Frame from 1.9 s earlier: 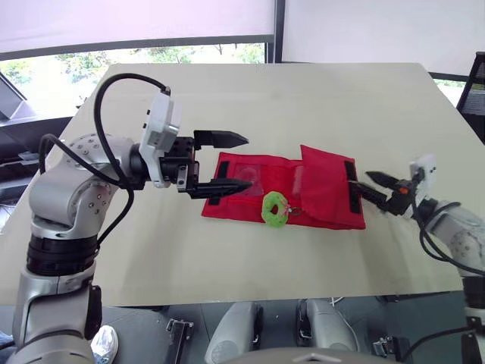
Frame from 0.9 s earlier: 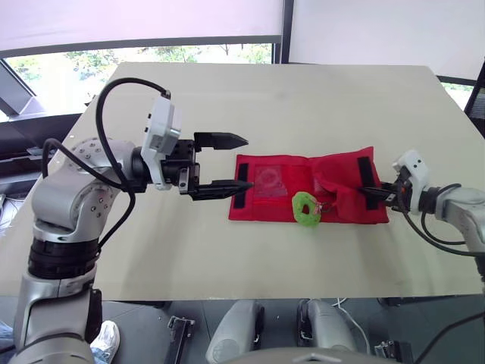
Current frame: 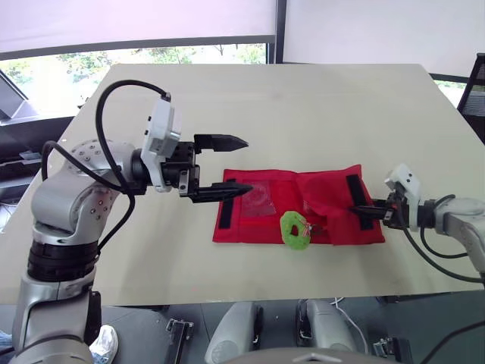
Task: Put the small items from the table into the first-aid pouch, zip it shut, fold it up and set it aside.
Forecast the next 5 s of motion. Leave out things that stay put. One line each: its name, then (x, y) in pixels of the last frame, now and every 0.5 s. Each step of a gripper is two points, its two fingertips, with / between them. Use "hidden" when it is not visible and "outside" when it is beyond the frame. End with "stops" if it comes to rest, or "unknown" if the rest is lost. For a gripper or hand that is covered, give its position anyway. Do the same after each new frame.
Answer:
red first-aid pouch: (299, 207) (299, 207) (300, 208) (301, 208) (305, 209) (310, 210) (311, 210) (298, 204) (281, 196) (286, 196) (294, 196)
left gripper: (249, 145)/(253, 187) (249, 146)/(253, 189) (238, 155)/(248, 191) (212, 176)/(236, 196) (212, 201)/(236, 209) (229, 212)/(246, 212) (236, 213)/(245, 213) (228, 196)/(231, 196) (222, 171)/(225, 170) (241, 166)/(244, 164) (266, 166)/(269, 164)
right gripper: (351, 209)/(348, 208) (362, 197)/(353, 205) (376, 181)/(359, 206) (371, 179)/(359, 215) (363, 167)/(354, 212) (358, 166)/(349, 213) (356, 165)/(347, 213) (357, 163)/(347, 211) (358, 165)/(345, 208) (346, 178)/(336, 203) (325, 194)/(324, 197)

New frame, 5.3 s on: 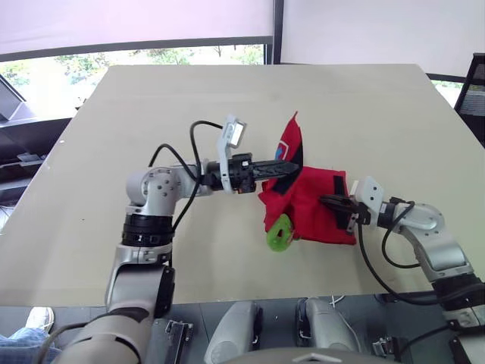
red first-aid pouch: (305, 195) (308, 195) (315, 198) (322, 200) (325, 201) (324, 202) stops
left gripper: (296, 168)/(299, 166) (314, 180)/(317, 179) (328, 188)/(331, 186) (341, 194)/(344, 192) (357, 197)/(359, 197) (353, 203)/(361, 212) (346, 209)/(356, 226) (329, 202)/(335, 226) (299, 187)/(301, 220) (286, 180)/(284, 220) (286, 177)/(281, 221)
right gripper: (320, 197)/(318, 199) (319, 196)/(318, 199) (353, 203)/(352, 205) (382, 208)/(382, 211) (390, 200)/(388, 203) (369, 185)/(368, 187) (345, 182)/(344, 185) (344, 196)/(343, 199) (353, 214)/(352, 217) (358, 203)/(357, 206) (355, 198)/(354, 200)

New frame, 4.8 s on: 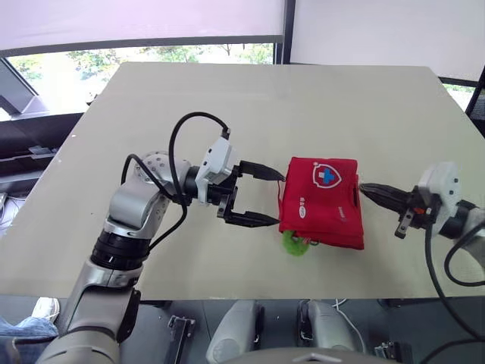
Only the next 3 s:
red first-aid pouch: (321, 202) (319, 201) (315, 201) (329, 175) (342, 149) (406, 133) (413, 131)
left gripper: (286, 179)/(280, 221) (286, 175)/(281, 220) (271, 165)/(270, 209) (262, 158)/(263, 202) (253, 151)/(256, 196) (250, 123)/(258, 168) (234, 116)/(251, 153)
right gripper: (360, 185)/(358, 187) (349, 217)/(347, 218) (368, 180)/(356, 192) (367, 165)/(358, 171) (366, 150)/(361, 151) (418, 138)/(414, 138) (451, 148)/(429, 145)

